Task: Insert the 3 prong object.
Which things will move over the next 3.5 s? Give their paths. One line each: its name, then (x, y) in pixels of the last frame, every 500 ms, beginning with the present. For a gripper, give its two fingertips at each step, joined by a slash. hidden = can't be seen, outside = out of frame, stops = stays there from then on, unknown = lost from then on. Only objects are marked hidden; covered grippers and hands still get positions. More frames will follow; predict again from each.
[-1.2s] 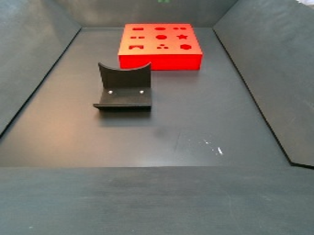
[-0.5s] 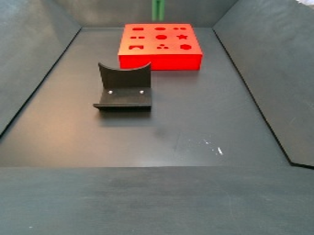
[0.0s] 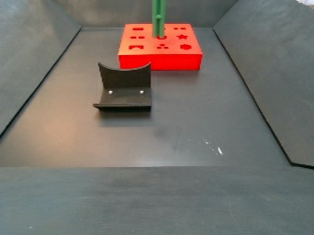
green three-prong peg: (159, 10) (159, 12) (161, 14) (165, 17) (166, 19) (163, 24) (163, 30) (162, 33)
robot gripper: outside outside outside outside (158, 4)/(178, 4) (154, 9)/(173, 9) (153, 18)/(172, 18) (153, 21)/(171, 21)

